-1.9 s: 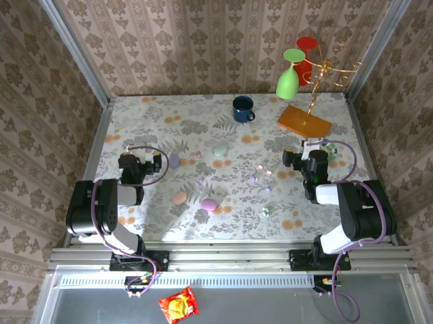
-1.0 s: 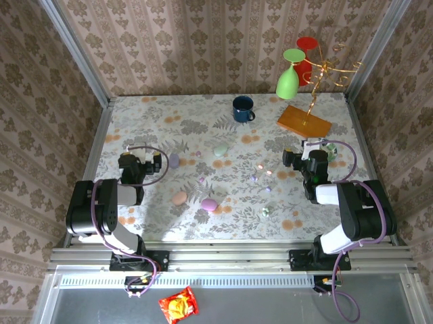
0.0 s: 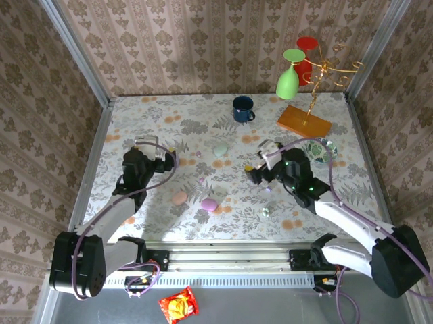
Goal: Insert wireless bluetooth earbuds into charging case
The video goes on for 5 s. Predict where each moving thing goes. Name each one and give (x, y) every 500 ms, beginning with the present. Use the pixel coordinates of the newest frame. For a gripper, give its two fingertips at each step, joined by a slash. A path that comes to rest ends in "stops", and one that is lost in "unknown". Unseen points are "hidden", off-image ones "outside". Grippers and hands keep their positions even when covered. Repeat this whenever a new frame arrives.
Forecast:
pink-purple earbud charging case: (209, 205) (209, 205) (209, 204) (209, 201) (214, 184) (218, 166) (215, 167) (211, 171) stops
robot's left gripper: (146, 145)/(170, 148) (152, 148)/(176, 152) (153, 148)/(176, 152) (153, 147)/(176, 152) (165, 142)/(187, 152) (173, 146)/(194, 162) (200, 159)/(208, 182) (208, 167)/(210, 184) (209, 171)/(210, 179) stops
robot's right gripper: (246, 164)/(265, 146) (212, 211)/(219, 187) (208, 211)/(212, 192) (208, 208)/(210, 198) (215, 185)/(218, 176) (219, 171)/(221, 161) (216, 172)/(215, 163) (212, 177)/(211, 167) (213, 179)/(211, 170) (216, 175)/(215, 158) (216, 165)/(217, 148)

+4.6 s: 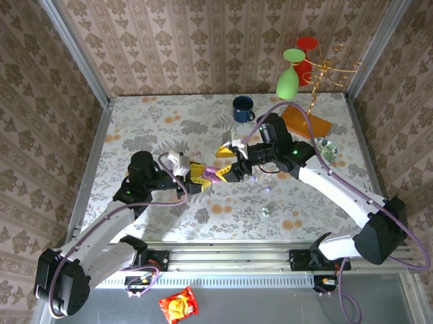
pink-purple earbud charging case: (212, 173) (212, 171) (212, 169) (212, 167) (212, 165) (213, 164) (213, 163) (210, 158) (194, 138) (175, 125) (169, 119)
robot's left gripper: (209, 173)/(210, 180) (210, 173)/(211, 181) (209, 170)/(211, 177) (210, 165)/(213, 179) (210, 164)/(213, 176) (210, 165)/(213, 175) (211, 167)/(212, 174) (209, 162)/(212, 170) (193, 141)/(198, 147) (175, 128)/(181, 133) (168, 123)/(175, 127)
robot's right gripper: (216, 172)/(216, 155) (216, 164)/(217, 148) (216, 160)/(216, 158) (215, 159)/(215, 157) (214, 158)/(214, 156) (214, 158)/(214, 156) (215, 157)/(215, 155) (218, 158)/(221, 141) (230, 142)/(239, 132) (212, 154)/(223, 152) (193, 150)/(203, 148)

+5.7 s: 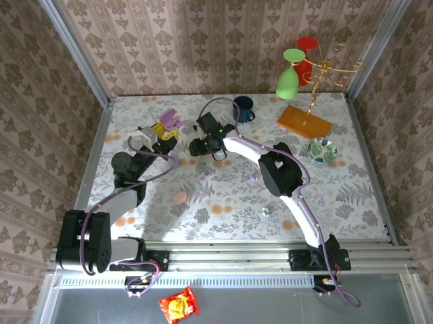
robot's right gripper: (192, 150)/(201, 148) (194, 153)/(199, 151) (200, 158)/(204, 156) (218, 178)/(223, 175) (216, 180)/(226, 173) (227, 180)/(238, 171) (228, 175)/(239, 168) (225, 172)/(236, 167) (229, 171)/(236, 170) (227, 174)/(233, 174) (229, 175)/(232, 175)

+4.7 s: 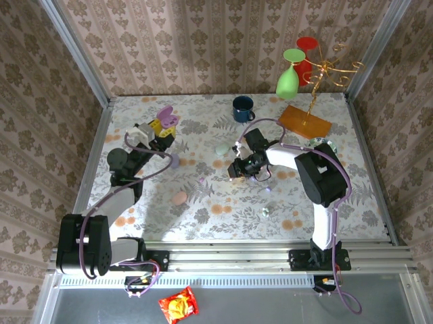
pink-purple earbud charging case: (167, 117) (171, 117) (195, 132) (203, 139) (211, 145) (219, 152) (219, 151) (219, 150) (193, 132) (185, 126) (178, 122)
pink-purple earbud: (231, 179) (232, 179) hidden hidden hidden (223, 154) (221, 155) (220, 155) (194, 136) (186, 131) (180, 127)
robot's left gripper: (166, 120)/(173, 125) (172, 121)/(179, 126) (193, 135)/(198, 141) (213, 150)/(216, 156) (217, 154)/(220, 161) (218, 154)/(220, 161) (217, 154)/(220, 161) (217, 153)/(220, 159) (192, 134)/(196, 140) (181, 127)/(186, 132) (178, 125)/(183, 130)
robot's right gripper: (228, 175)/(232, 175) (232, 174)/(235, 174) (240, 153)/(244, 151) (236, 149)/(238, 145) (223, 150)/(225, 147) (223, 152)/(225, 148) (221, 154)/(224, 149) (223, 151)/(230, 140) (229, 148)/(238, 142) (209, 177)/(218, 177) (193, 173)/(202, 172)

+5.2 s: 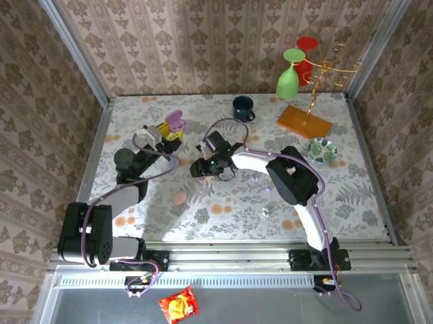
pink-purple earbud charging case: (176, 121) (176, 121) (174, 122) (170, 122) (150, 119) (142, 118) (141, 118) (143, 118) (154, 120) (183, 126) (204, 131)
pink-purple earbud: (178, 126) (178, 126) (176, 127) (172, 127) (152, 123) (144, 122) (143, 122) (145, 122) (156, 124) (185, 131) (206, 135)
robot's left gripper: (175, 124)/(181, 129) (175, 124)/(181, 129) (172, 126)/(178, 131) (169, 125)/(175, 130) (149, 122)/(156, 125) (141, 122)/(148, 125) (141, 122)/(148, 125) (141, 122)/(148, 124) (153, 123)/(160, 126) (182, 129)/(188, 134) (202, 133)/(207, 139)
robot's right gripper: (191, 173)/(200, 172) (193, 176)/(200, 174) (196, 182)/(202, 180) (195, 185)/(202, 182) (190, 179)/(196, 171) (192, 178)/(196, 171) (194, 181)/(197, 175) (195, 180)/(197, 177) (205, 171)/(207, 169) (221, 158)/(224, 158) (214, 142)/(216, 141)

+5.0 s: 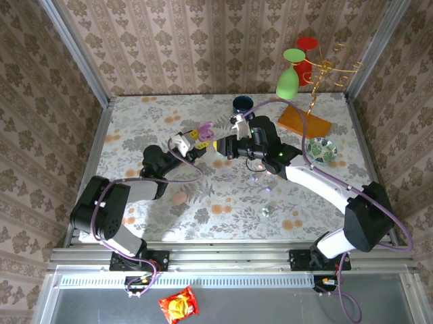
robot's right gripper: (214, 142)/(216, 141) (210, 136)/(212, 136) (206, 136)/(208, 136) (206, 136)/(210, 135) (205, 135)/(211, 134) (209, 133)/(217, 131) (206, 127)/(216, 125) (204, 127)/(210, 132) (207, 128)/(209, 131) stops

